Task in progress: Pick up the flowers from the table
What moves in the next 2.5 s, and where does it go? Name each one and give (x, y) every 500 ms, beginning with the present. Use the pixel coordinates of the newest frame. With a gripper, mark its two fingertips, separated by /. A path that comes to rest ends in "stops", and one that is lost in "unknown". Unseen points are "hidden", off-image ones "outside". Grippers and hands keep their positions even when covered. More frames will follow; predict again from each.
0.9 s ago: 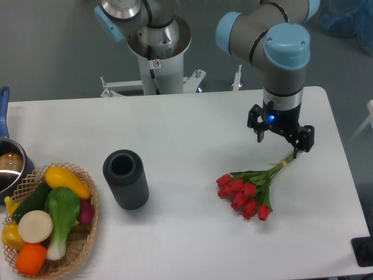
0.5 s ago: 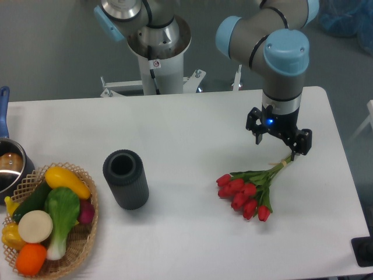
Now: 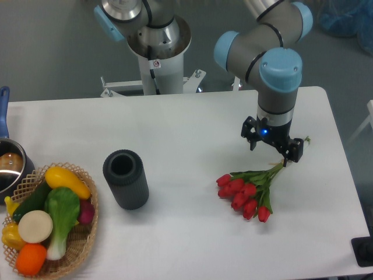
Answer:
gripper: (284, 162)/(254, 148) (282, 177)/(254, 160) (279, 185)/(252, 167) (273, 190)/(248, 172) (260, 185)/(255, 181) (263, 178)/(263, 178)

